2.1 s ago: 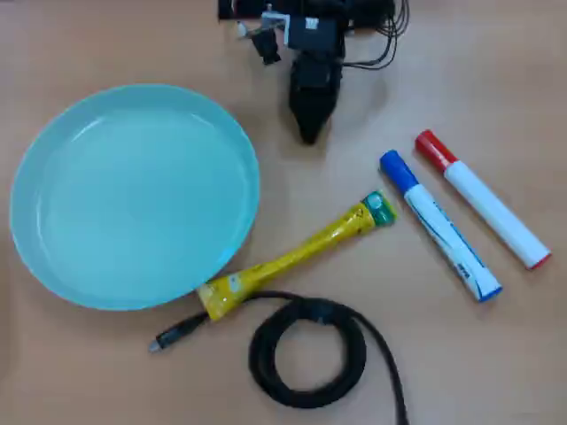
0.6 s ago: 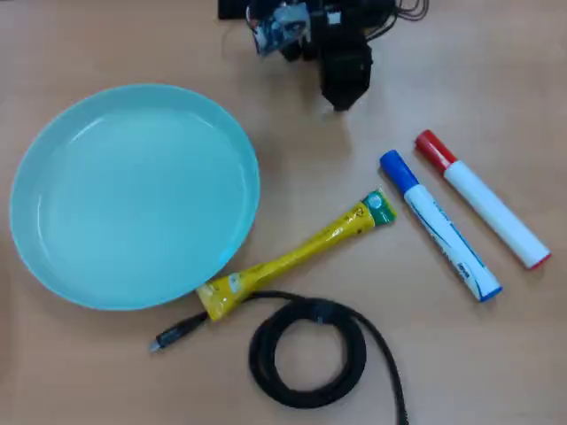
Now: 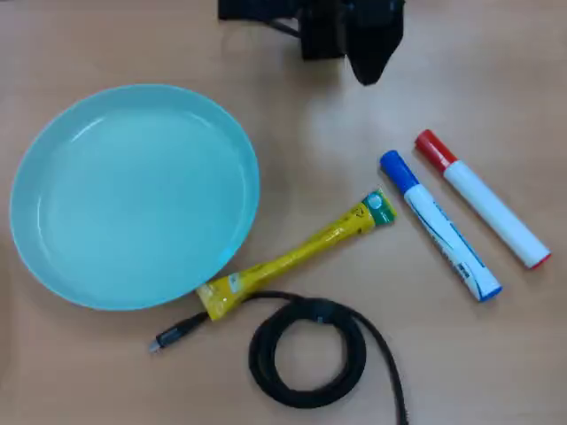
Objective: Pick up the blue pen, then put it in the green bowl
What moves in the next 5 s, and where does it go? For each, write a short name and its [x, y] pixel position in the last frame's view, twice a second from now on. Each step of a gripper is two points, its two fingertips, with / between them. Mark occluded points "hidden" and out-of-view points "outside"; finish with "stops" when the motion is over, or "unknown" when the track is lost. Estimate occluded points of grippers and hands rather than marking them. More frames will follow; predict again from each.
blue-capped white marker: [439, 225] [439, 225] [439, 225] [439, 225] [439, 225] [439, 225] [441, 224] [442, 224] [443, 223] [444, 207] [452, 184]
gripper: [372, 91]/[372, 91] [408, 114]/[408, 114] [463, 150]/[463, 150] [460, 174]/[460, 174] [456, 211]/[466, 200] [434, 227]/[464, 206] [416, 239]/[462, 210] [418, 247]/[463, 218] [432, 242]/[459, 224] [446, 230]/[450, 227] [437, 202]/[440, 199]

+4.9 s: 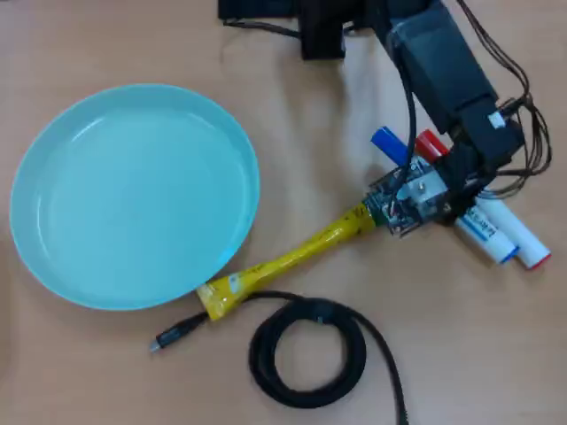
blue-capped white marker: [445, 195] [481, 140] [444, 127] [323, 118] [231, 108] [183, 124] [160, 154] [150, 188] [128, 209] [105, 230] [99, 236]
gripper: [435, 207]/[438, 205] [484, 166]/[485, 162] [450, 155]/[449, 151] [328, 157]/[328, 154] [232, 146]/[234, 143] [182, 156]/[185, 153] [156, 180]/[160, 178] [135, 196]/[153, 184] [120, 209]/[164, 175] [175, 219]/[208, 176] [273, 172]/[294, 132]

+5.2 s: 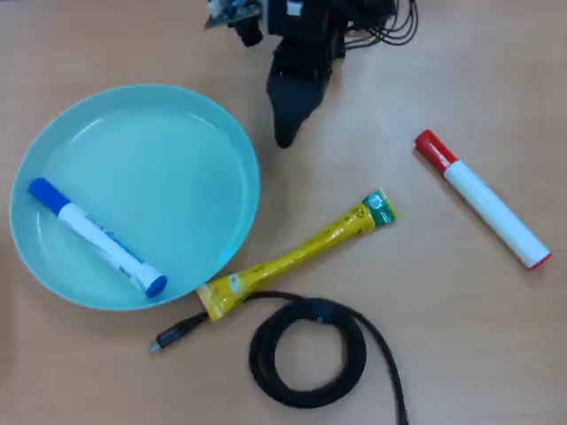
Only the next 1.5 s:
gripper: [282, 154]/[302, 117] [316, 143]/[322, 119] [318, 143]/[320, 138] [320, 134]/[320, 134]

